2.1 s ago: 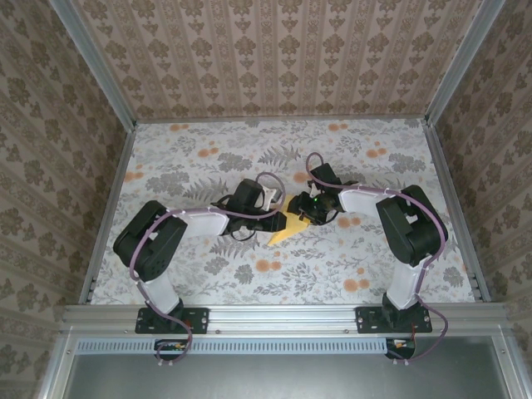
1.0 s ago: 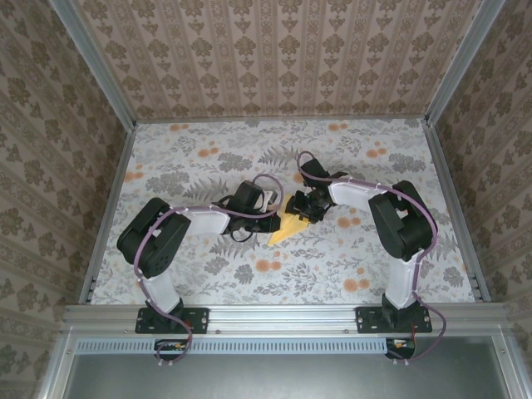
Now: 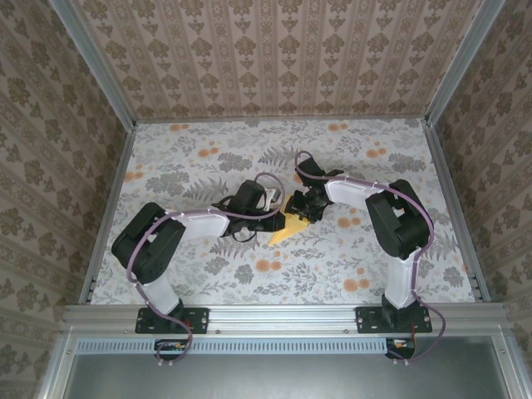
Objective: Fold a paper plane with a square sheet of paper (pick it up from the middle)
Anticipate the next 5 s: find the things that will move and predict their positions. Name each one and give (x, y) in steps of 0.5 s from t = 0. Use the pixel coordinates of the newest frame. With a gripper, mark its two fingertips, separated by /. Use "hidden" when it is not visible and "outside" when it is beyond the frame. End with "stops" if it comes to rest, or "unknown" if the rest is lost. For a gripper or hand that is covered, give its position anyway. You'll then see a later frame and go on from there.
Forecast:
robot's left gripper: (284, 223)/(284, 223) (282, 227)/(282, 227) (281, 228)/(281, 228) (280, 229)/(280, 229) (280, 229)/(280, 229) (280, 229)/(280, 229) stops
robot's right gripper: (290, 217)/(302, 222) (290, 216)/(302, 222) (288, 216)/(302, 222) (291, 218)/(302, 222) (290, 217)/(302, 222) (289, 216)/(301, 221) (288, 208)/(299, 212) (283, 218)/(286, 219) (287, 219)/(290, 220) (292, 211)/(297, 213) (294, 211)/(304, 215)

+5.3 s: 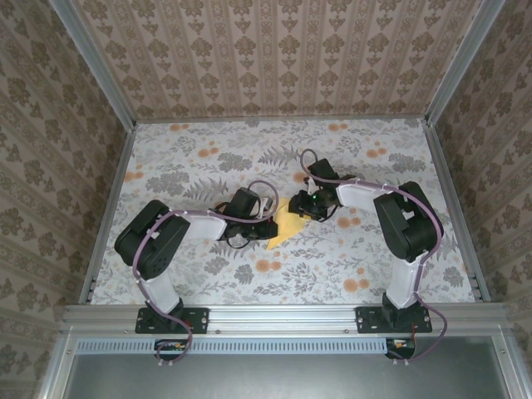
robot's left gripper: (277, 233)/(277, 233) (279, 226)/(281, 226) (281, 224)/(282, 224) (278, 228)/(278, 228) stops
robot's right gripper: (290, 212)/(300, 216) (290, 213)/(302, 216) (288, 213)/(302, 216) (288, 213)/(302, 217) (288, 213)/(303, 217) (288, 201)/(297, 203) (282, 219)/(283, 219) (283, 222)/(283, 222) (292, 204)/(293, 205) (280, 214)/(281, 214) (299, 192)/(300, 193)

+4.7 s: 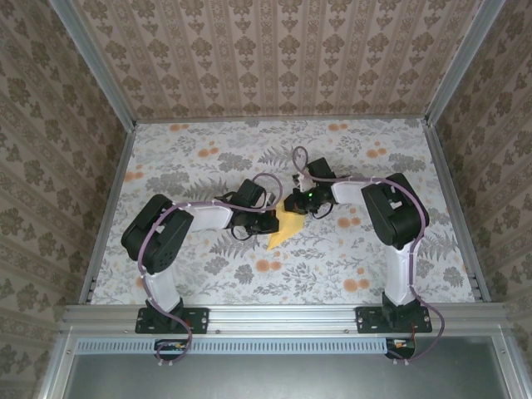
robot's right gripper: (284, 210)/(285, 210) (301, 193)/(302, 194) (283, 212)/(284, 213) (284, 215)/(285, 215) (284, 215)/(285, 215) (284, 215)/(286, 215) (284, 215)/(286, 215) (283, 213)/(288, 215) (289, 217)/(298, 220) (293, 214)/(309, 216) (293, 214)/(309, 216)

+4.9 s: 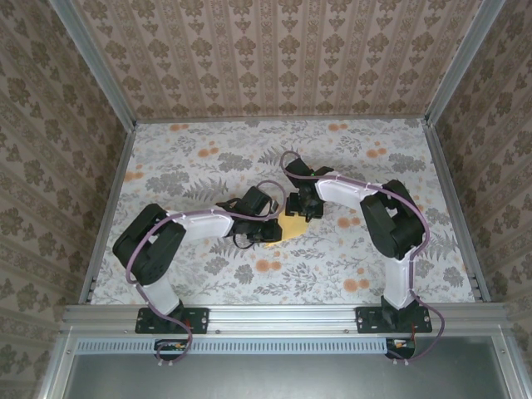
robot's right gripper: (292, 214)/(309, 216) (295, 214)/(310, 216) (297, 215)/(310, 216) (298, 215)/(310, 216) (298, 215)/(311, 216) (298, 215)/(311, 216) (298, 213)/(311, 215) (283, 210)/(287, 210) (276, 224)/(277, 224) (282, 223)/(282, 223) (301, 206)/(302, 206)

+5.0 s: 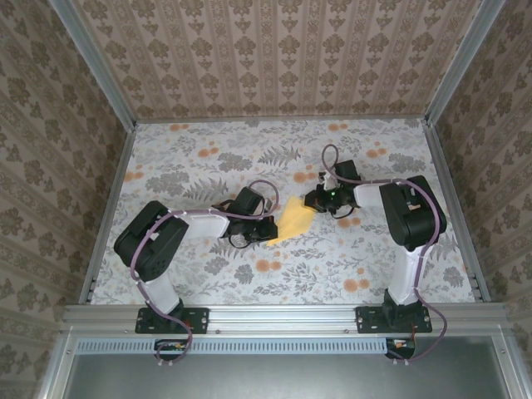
yellow folded paper: (293, 219) (293, 219) (293, 219) (293, 219) (293, 219) (293, 219) (293, 219) (293, 219) (293, 218) (286, 208) (280, 198)
robot's left gripper: (275, 237)/(275, 237) (275, 237)/(276, 236) (276, 236)/(276, 236) (274, 239)/(274, 239) (270, 243)/(270, 243) (266, 248)/(266, 248) (260, 230)/(270, 228) (244, 220)/(267, 214) (241, 219)/(264, 211) (242, 219)/(265, 211) (249, 220)/(267, 209)
robot's right gripper: (303, 204)/(304, 205) (297, 199)/(298, 200) (280, 226)/(281, 226) (281, 226)/(281, 227) (281, 226)/(282, 227) (281, 226)/(282, 227) (280, 211)/(288, 214) (296, 210)/(306, 217) (288, 209)/(296, 214) (287, 215)/(291, 219) (279, 201)/(280, 203)

